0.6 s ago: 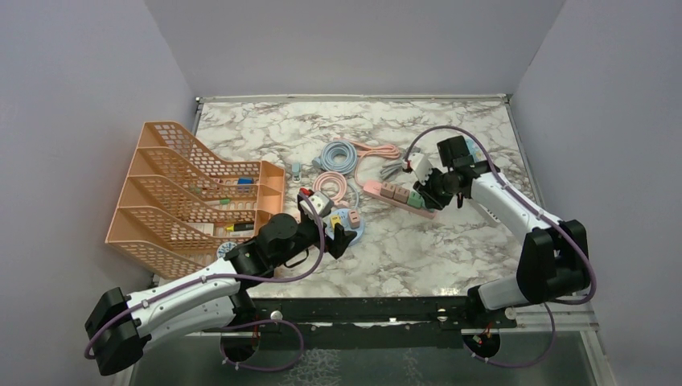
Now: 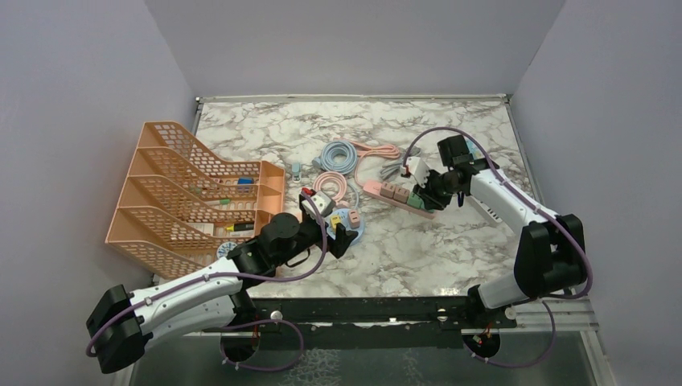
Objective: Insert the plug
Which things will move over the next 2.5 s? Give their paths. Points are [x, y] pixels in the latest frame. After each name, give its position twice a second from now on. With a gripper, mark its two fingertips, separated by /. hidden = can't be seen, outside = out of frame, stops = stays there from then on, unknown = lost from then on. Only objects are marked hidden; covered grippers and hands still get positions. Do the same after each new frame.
robot's left gripper: [334, 211]/[358, 232] [334, 211]/[358, 232] [331, 211]/[356, 231] [327, 201]/[355, 218] [308, 198]/[339, 209] [261, 185]/[297, 195]
robot's right gripper: [425, 206]/[428, 200] [426, 208]/[428, 202] [424, 207]/[426, 201] [420, 211]/[431, 184] [430, 175]/[461, 169] [464, 191]/[498, 196]

